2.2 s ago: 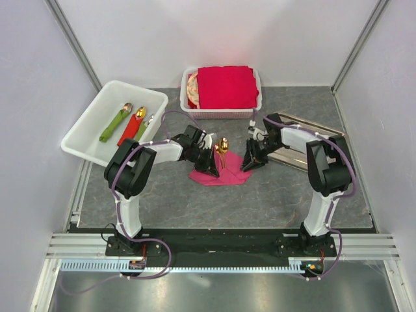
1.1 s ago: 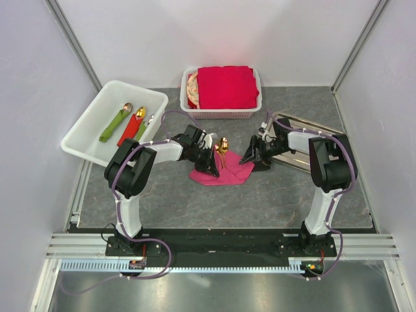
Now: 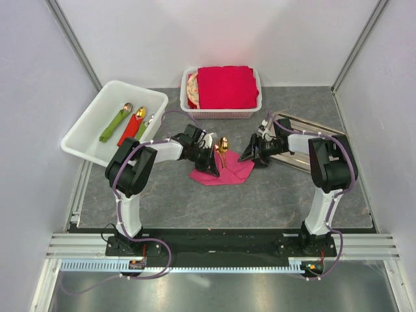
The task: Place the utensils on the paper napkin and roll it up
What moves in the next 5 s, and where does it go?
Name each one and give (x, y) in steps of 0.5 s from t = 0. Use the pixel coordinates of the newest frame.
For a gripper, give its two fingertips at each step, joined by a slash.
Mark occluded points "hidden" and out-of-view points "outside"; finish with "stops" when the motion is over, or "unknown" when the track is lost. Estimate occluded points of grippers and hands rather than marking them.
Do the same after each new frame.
robot's right gripper: (239, 161)/(247, 167) (242, 166)/(248, 171) (243, 167)/(248, 170) (244, 165)/(247, 167) (238, 163)/(244, 168) (233, 167)/(241, 171) (241, 167)/(249, 172) (243, 169)/(249, 173) (244, 169)/(244, 169) (232, 170)/(232, 170) (221, 171)/(221, 171)

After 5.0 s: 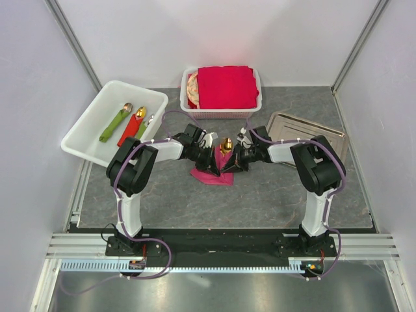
robot's left gripper: (219, 175)/(219, 175) (219, 175)/(219, 175) (212, 173)/(213, 173) (213, 176)/(213, 176) (219, 183)/(219, 183) (220, 183)/(220, 183) (221, 184)/(221, 184) (216, 178)/(217, 178) (219, 152)/(222, 151) (224, 158)/(226, 157) (224, 162)/(225, 162)

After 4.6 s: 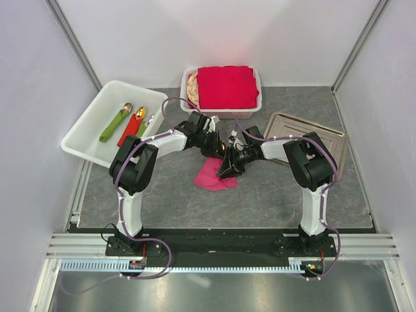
robot's left gripper: (224, 158)/(226, 158) (224, 163)/(225, 162) (221, 162)/(221, 162) (220, 163)/(220, 163) (220, 161)/(221, 161) (222, 168)/(224, 168) (220, 172)/(221, 172) (218, 171)/(220, 172) (218, 171)/(220, 172) (218, 165)/(221, 166) (226, 176)/(229, 176)
robot's right gripper: (217, 176)/(221, 178) (217, 175)/(221, 178) (218, 170)/(223, 173) (226, 170)/(226, 170) (226, 177)/(226, 177) (225, 178)/(225, 178) (225, 176)/(225, 176) (224, 164)/(224, 164) stops

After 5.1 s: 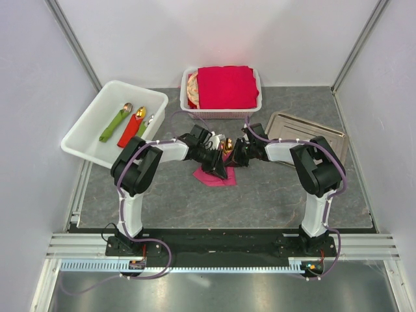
robot's left gripper: (225, 178)/(227, 178) (222, 181)/(222, 181) (221, 183)/(221, 183) (219, 184)/(222, 184) (221, 185)/(223, 185) (220, 187)/(221, 187) (221, 187)/(221, 187) (220, 187)/(221, 186) (190, 176)/(201, 172) (193, 174)/(201, 170) (195, 172)/(200, 169)
robot's right gripper: (225, 165)/(225, 165) (225, 167)/(226, 168) (224, 169)/(224, 169) (224, 175)/(224, 175) (223, 175)/(223, 175) (223, 169)/(223, 169) (225, 161)/(225, 161) (224, 169)/(224, 169) stops

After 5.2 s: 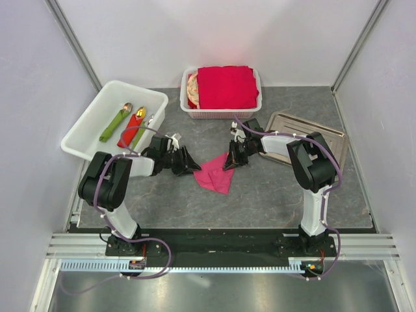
robot's left gripper: (196, 172)/(201, 169) (198, 171)/(199, 170) (194, 173)/(197, 171) (200, 170)/(200, 170) (207, 170)/(207, 170) (199, 174)/(205, 171) (199, 174)/(206, 170) (201, 174)/(206, 171) (202, 172)/(203, 172) (200, 176)/(206, 173) (203, 176)/(206, 174)

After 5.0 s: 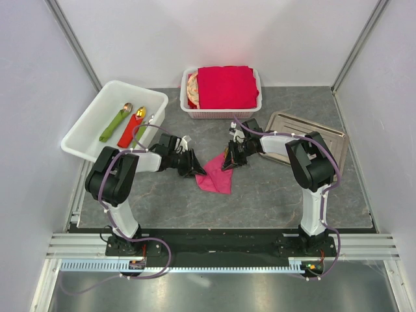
robot's left gripper: (202, 176)/(206, 174) (208, 172)/(208, 172) (223, 173)/(223, 173) (222, 176)/(222, 176) (220, 176)/(220, 176) (219, 176)/(219, 176) (219, 176)/(219, 176) (219, 176)/(219, 176) (219, 176)/(219, 176) (220, 171)/(220, 171) (227, 168)/(227, 168)
robot's right gripper: (223, 170)/(223, 170) (223, 170)/(223, 170) (223, 170)/(223, 170) (223, 170)/(223, 170) (229, 164)/(229, 164) (231, 161)/(231, 161) (230, 168)/(230, 168) stops

